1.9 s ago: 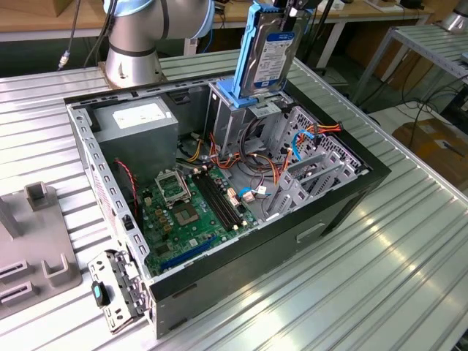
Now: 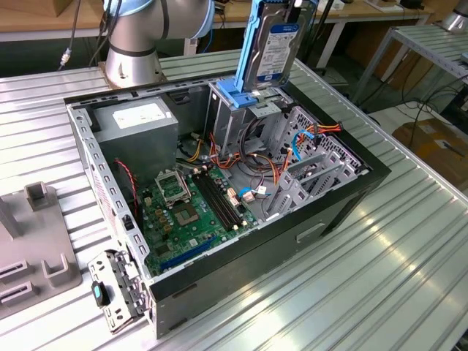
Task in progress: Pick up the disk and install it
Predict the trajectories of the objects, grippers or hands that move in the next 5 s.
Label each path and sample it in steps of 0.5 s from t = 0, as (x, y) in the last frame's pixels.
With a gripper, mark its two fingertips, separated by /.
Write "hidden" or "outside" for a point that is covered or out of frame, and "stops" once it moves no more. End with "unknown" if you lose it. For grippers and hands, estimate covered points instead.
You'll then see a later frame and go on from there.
hard disk in blue caddy: (271, 45) (271, 41) (272, 39) (273, 40) (275, 41) (280, 45) (285, 49) (292, 56) (298, 62) (305, 68) (314, 76)
gripper: (280, 14)/(289, 22) (282, 9)/(291, 17) (282, 7)/(292, 15) (282, 7)/(292, 15) (284, 8)/(294, 16) (290, 13)/(300, 21) (296, 17)/(306, 25) (300, 20)/(311, 28) (305, 24)/(317, 33) (312, 29)/(323, 38) (328, 41)/(340, 50)

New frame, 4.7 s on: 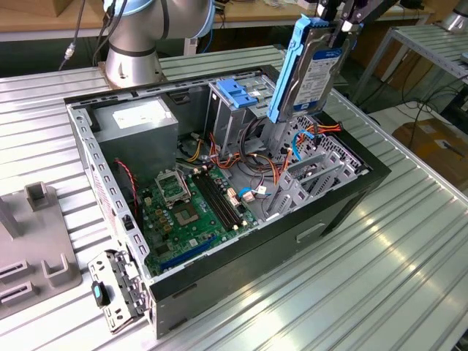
hard disk in blue caddy: (308, 70) (317, 79) (327, 88) (330, 95) (332, 102) (333, 108) (335, 115) (336, 119) stops
gripper: (317, 33)/(328, 41) (332, 44)/(345, 53) (342, 51)/(356, 61) (352, 59)/(367, 69) (355, 66)/(369, 77) (354, 77)/(368, 88) (352, 82)/(366, 93) stops

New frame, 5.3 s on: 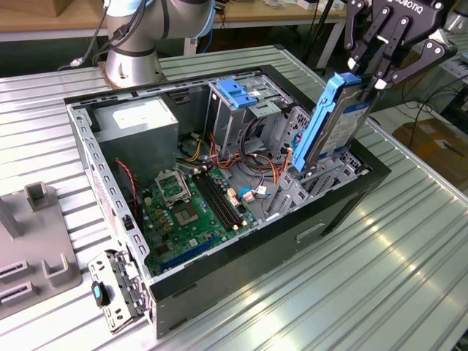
hard disk in blue caddy: (334, 121) (334, 125) (333, 127) (333, 128) (332, 131) (331, 132) (330, 131) (329, 132) (328, 133) (328, 135) (324, 140)
gripper: (352, 87)/(365, 98) (351, 91)/(364, 101) (351, 93)/(364, 104) (351, 94)/(364, 104) (348, 99)/(361, 109) (348, 99)/(361, 109) (347, 98)/(360, 109) (347, 98)/(360, 109) (347, 98)/(359, 108) (345, 100)/(358, 111) (342, 106)/(354, 117)

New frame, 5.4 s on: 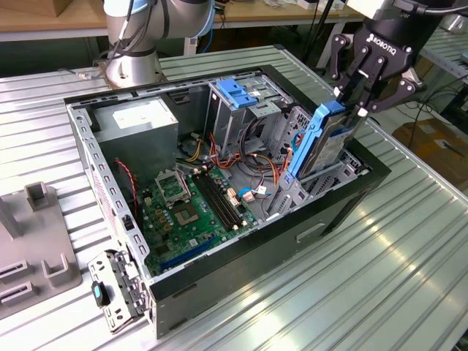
hard disk in blue caddy: (322, 145) (320, 147) (319, 150) (317, 152) (315, 155) (313, 158) (312, 161) (310, 163) (309, 166) stops
gripper: (338, 112)/(350, 122) (335, 119)/(346, 129) (333, 122)/(344, 132) (333, 122)/(344, 132) (333, 122)/(344, 133) (331, 126)/(342, 136) (327, 133)/(339, 143) (326, 136)/(337, 146) (324, 138)/(335, 148) (323, 141)/(334, 151) (322, 142)/(333, 152)

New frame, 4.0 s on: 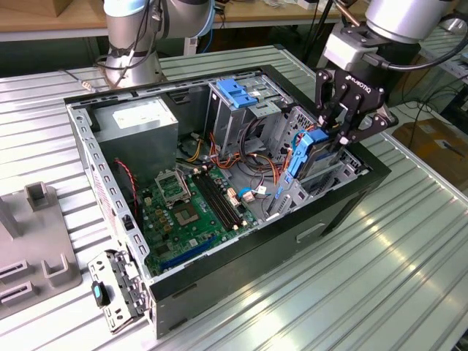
hard disk in blue caddy: (309, 166) (308, 168) (307, 169) (306, 171) (304, 175) (302, 178) (299, 183) (295, 190) stops
gripper: (324, 138)/(335, 148) (323, 141)/(334, 151) (322, 142)/(333, 152) (322, 143)/(332, 153) (319, 148)/(329, 158) (316, 153)/(326, 163) stops

